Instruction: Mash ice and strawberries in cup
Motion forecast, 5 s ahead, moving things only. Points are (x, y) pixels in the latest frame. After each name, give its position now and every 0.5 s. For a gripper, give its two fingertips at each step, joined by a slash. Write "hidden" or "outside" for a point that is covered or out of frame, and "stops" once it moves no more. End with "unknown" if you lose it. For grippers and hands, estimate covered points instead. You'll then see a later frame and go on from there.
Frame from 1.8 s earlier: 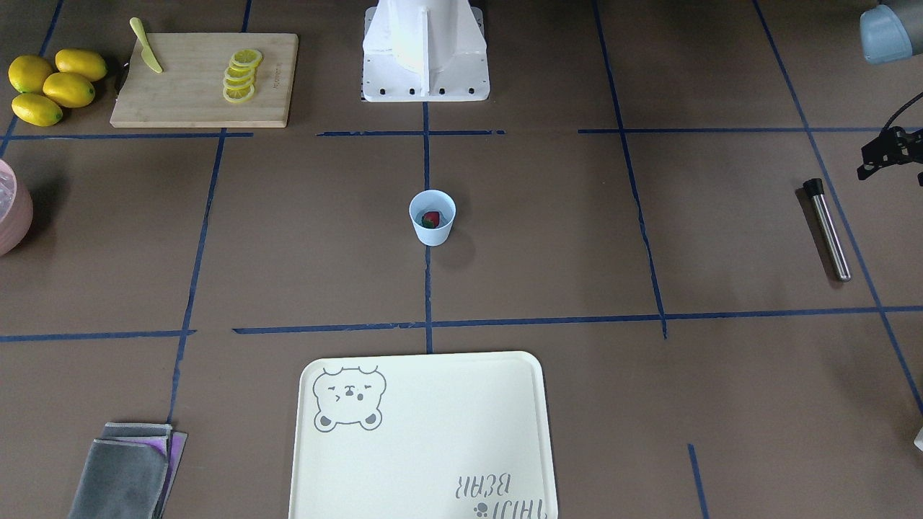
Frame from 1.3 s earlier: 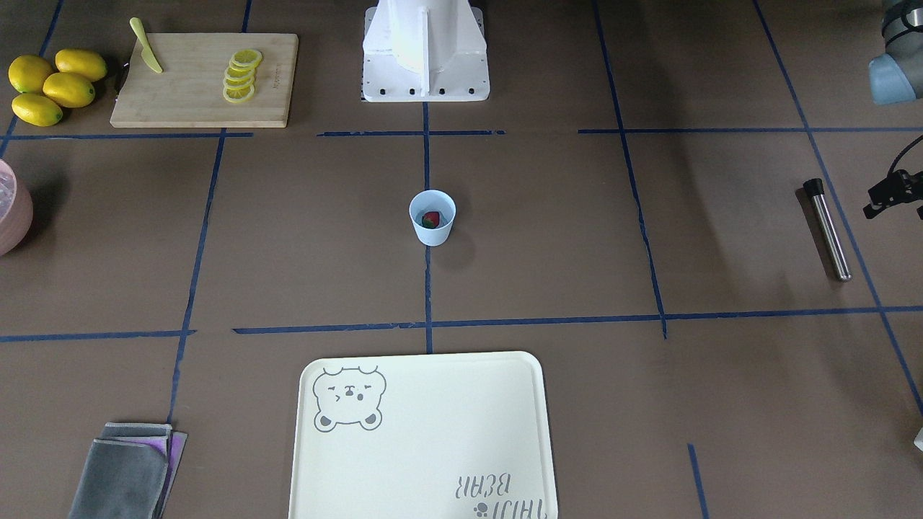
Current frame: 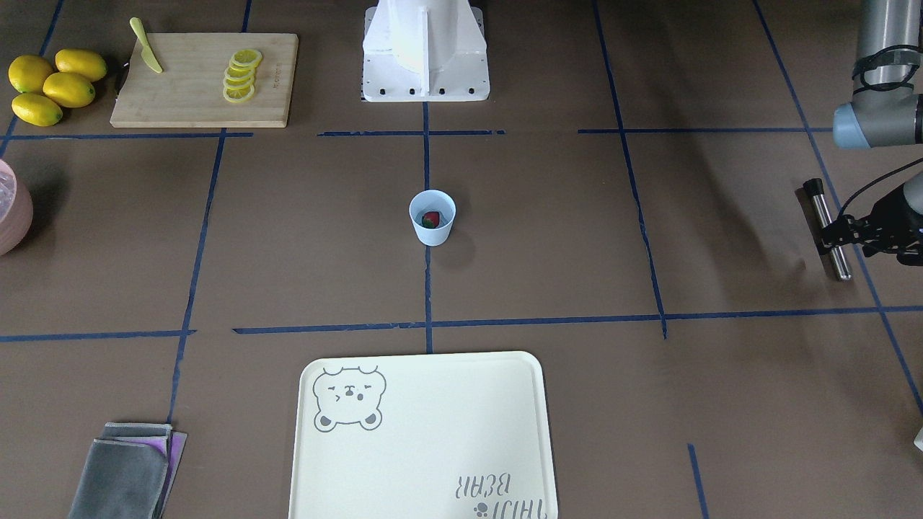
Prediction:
steel muddler with black tip: (828, 229) (825, 232) (823, 234) (797, 260) (757, 287) (608, 232) (492, 184) (441, 158) (430, 162) (428, 169) (427, 176)
robot's left gripper: (864, 252)/(820, 249) (849, 253)/(818, 251) (836, 256)/(822, 254) (822, 295)/(805, 288) (771, 313)/(752, 300) (630, 262)/(614, 242) (477, 171)/(468, 152) (431, 146)/(425, 130) (426, 156)/(419, 142) (422, 179)/(416, 165) (424, 183)/(417, 169)

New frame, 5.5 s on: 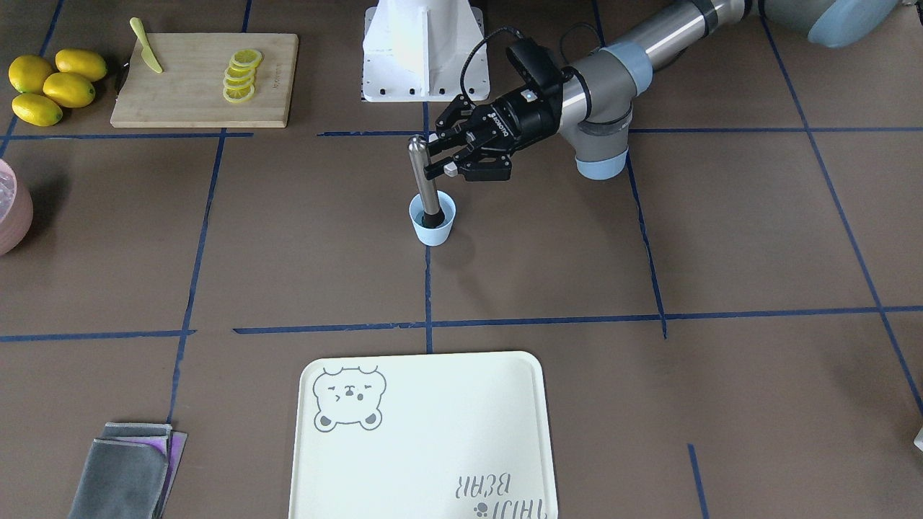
steel muddler with black tip: (425, 183) (432, 179) (513, 192) (604, 206) (695, 205) (785, 193) (876, 182) (869, 198) (841, 217) (816, 221) (812, 224)
robot's left gripper: (422, 173)/(413, 158) (420, 175)/(409, 161) (466, 191)/(451, 179) (583, 212)/(565, 204) (756, 222)/(733, 218) (878, 209)/(856, 209) (914, 204)/(896, 206) (907, 231)/(891, 232) (855, 241)/(840, 242) (831, 244)/(816, 243) (841, 244)/(810, 243)

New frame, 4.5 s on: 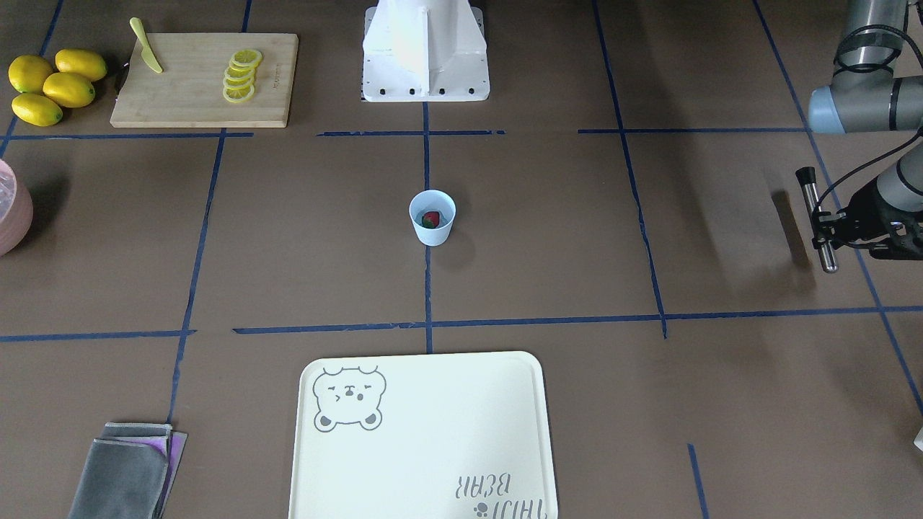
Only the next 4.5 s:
robot's left gripper: (831, 244)/(816, 243) (840, 244)/(811, 243) (868, 243)/(818, 240) outside outside outside outside outside outside outside

